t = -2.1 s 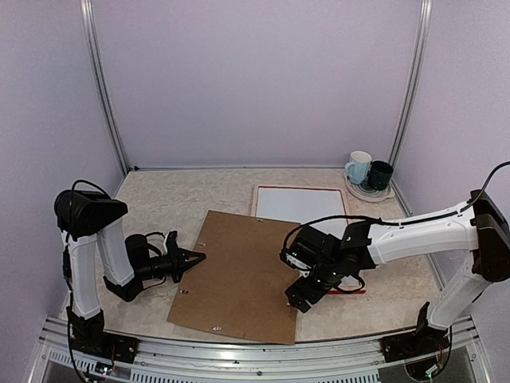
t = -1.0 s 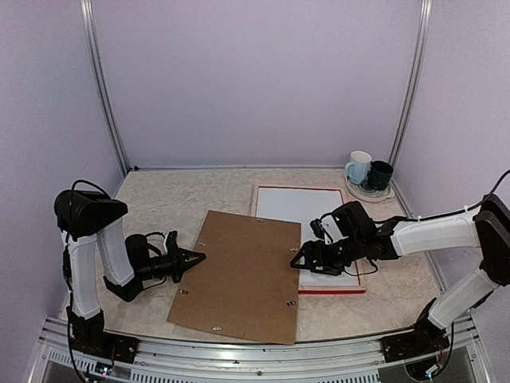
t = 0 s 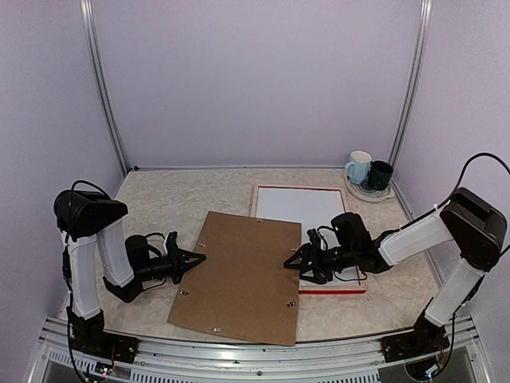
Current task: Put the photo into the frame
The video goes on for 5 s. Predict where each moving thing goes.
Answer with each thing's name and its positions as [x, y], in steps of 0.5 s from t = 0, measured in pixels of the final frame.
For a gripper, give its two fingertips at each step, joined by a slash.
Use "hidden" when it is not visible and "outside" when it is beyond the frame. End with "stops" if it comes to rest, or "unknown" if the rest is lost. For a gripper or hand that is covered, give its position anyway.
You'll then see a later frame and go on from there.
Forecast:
brown backing board: [243, 274] [247, 274] [258, 265] [271, 246] [282, 236] [286, 235] [289, 235] [293, 236] stops
robot's left gripper: [204, 261]/[204, 260] [208, 259]/[208, 258] [218, 250]/[218, 249] [232, 231]/[232, 230] [245, 220]/[245, 219] [253, 216]/[253, 215] [255, 223]/[256, 222] [256, 224]/[257, 222] [258, 227]/[259, 225] stops
robot's right gripper: [284, 265]/[295, 275] [296, 271]/[299, 274] [307, 258]/[309, 261] [320, 242]/[322, 245] [330, 235]/[331, 238] [335, 231]/[337, 234] [338, 232]/[340, 236] [339, 230]/[340, 233] [342, 229]/[343, 231] [344, 220]/[345, 222] [345, 214]/[346, 216]

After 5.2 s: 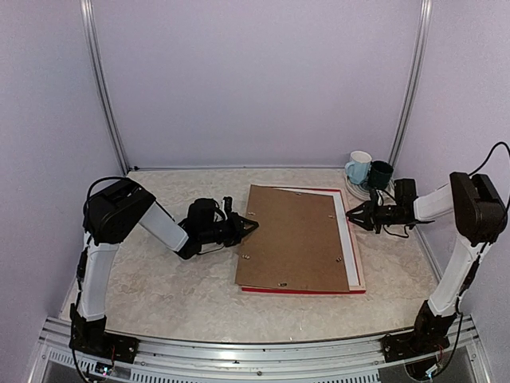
brown backing board: [292, 239] [293, 238] [294, 237] [294, 236] [296, 233] [298, 230] [299, 228] [300, 228] [298, 230] [296, 232] [294, 233]
robot's left gripper: [255, 228]/[256, 226] [255, 228]/[256, 226] [256, 226]/[257, 224] [258, 223]/[259, 222] [261, 217]/[263, 216] [263, 217]/[264, 215] [264, 216]/[265, 214] [266, 214]/[268, 212] [259, 224]/[266, 220] [255, 224]/[273, 217] [250, 225]/[274, 218]
robot's right gripper: [348, 214]/[350, 218] [353, 215]/[358, 222] [351, 221]/[356, 228] [348, 224]/[353, 231] [344, 223]/[350, 229] [343, 222]/[349, 229] [343, 222]/[349, 228] [344, 221]/[350, 228] [342, 222]/[348, 228] stops

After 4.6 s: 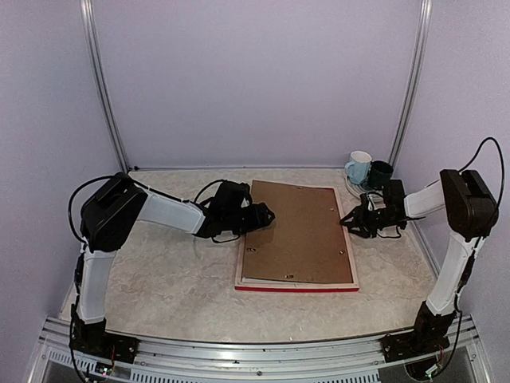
brown backing board: [296, 232] [294, 234] [292, 235] [291, 235] [287, 235] [277, 240] [271, 255] stops
red wooden picture frame: [296, 238] [294, 238] [292, 238] [291, 238] [287, 238] [277, 243] [271, 256] stops
robot's left gripper: [255, 224]/[273, 217] [250, 225]/[274, 218] [243, 226]/[270, 220] [238, 215]/[265, 208] [224, 226]/[248, 219] [218, 239]/[238, 231] [212, 259]/[233, 252] [195, 227]/[219, 218] [169, 184]/[198, 177] [185, 202]/[214, 200] [203, 227]/[232, 231]
robot's right gripper: [340, 223]/[346, 229] [339, 223]/[344, 230] [338, 223]/[344, 230] [338, 223]/[344, 230] [333, 222]/[339, 228] [320, 227]/[326, 231] [319, 241]/[325, 244] [324, 234]/[343, 239] [348, 193]/[375, 196] [337, 204]/[362, 204] [323, 216]/[348, 212]

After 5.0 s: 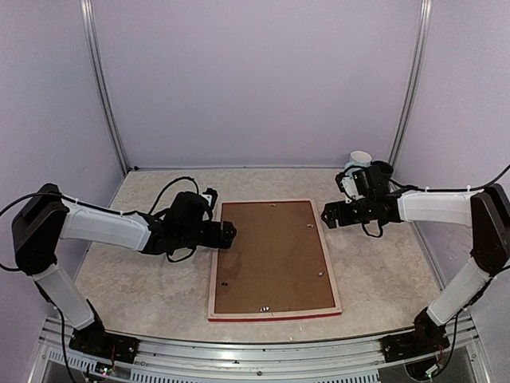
robot's left gripper: [206, 228]/[235, 232] [252, 212]/[280, 218] [261, 237]/[281, 241] [263, 242]/[283, 246] [264, 242]/[284, 245] [264, 241]/[284, 245] [265, 242]/[284, 245] [274, 235]/[293, 239] [281, 238]/[300, 241] stops
robot's right gripper: [322, 217]/[347, 213] [312, 222]/[337, 216] [310, 222]/[333, 215] [308, 224]/[331, 216] [308, 224]/[330, 217] [312, 222]/[334, 215] [313, 219]/[332, 212] [312, 218]/[331, 211] [314, 219]/[333, 212] [317, 226]/[335, 218] [315, 227]/[333, 219]

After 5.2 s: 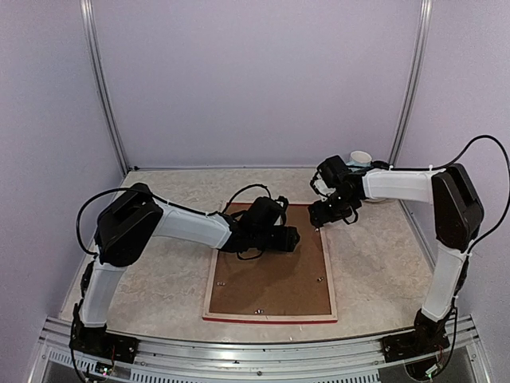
brown backing board: [271, 258] [271, 258] [265, 255] [252, 250] stops
red wooden picture frame: [271, 260] [271, 260] [265, 257] [252, 252] stops
robot's left gripper: [278, 236]/[298, 239] [247, 213]/[278, 215] [201, 231]/[229, 229] [183, 248]/[211, 242] [181, 256]/[208, 248] [186, 258]/[213, 251] [191, 258]/[218, 251] stops
robot's right gripper: [313, 222]/[332, 216] [319, 236]/[337, 238] [299, 217]/[317, 221] [270, 202]/[284, 204] [282, 214]/[300, 214] [278, 207]/[295, 208] [277, 209]/[293, 211] [280, 211]/[295, 212] [282, 211]/[289, 212] [277, 212]/[290, 212] [276, 203]/[298, 202]

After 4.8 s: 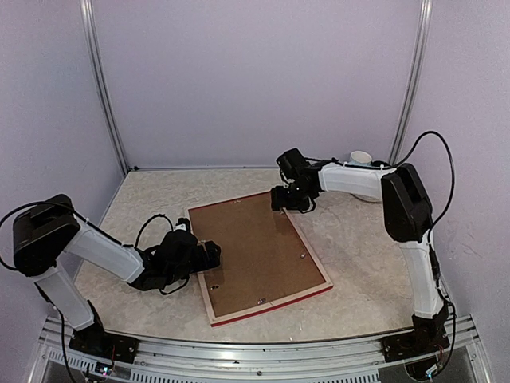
robot's left gripper: [192, 257]/[219, 250] [195, 259]/[225, 256] [221, 252]/[252, 253] [235, 270]/[266, 276] stops
robot's right gripper: [272, 207]/[291, 207] [295, 222]/[319, 219] [308, 250]/[331, 245] [302, 252]/[324, 247] [302, 256]/[324, 251] [301, 251]/[323, 246] [302, 252]/[323, 247] [303, 253]/[320, 248] stops

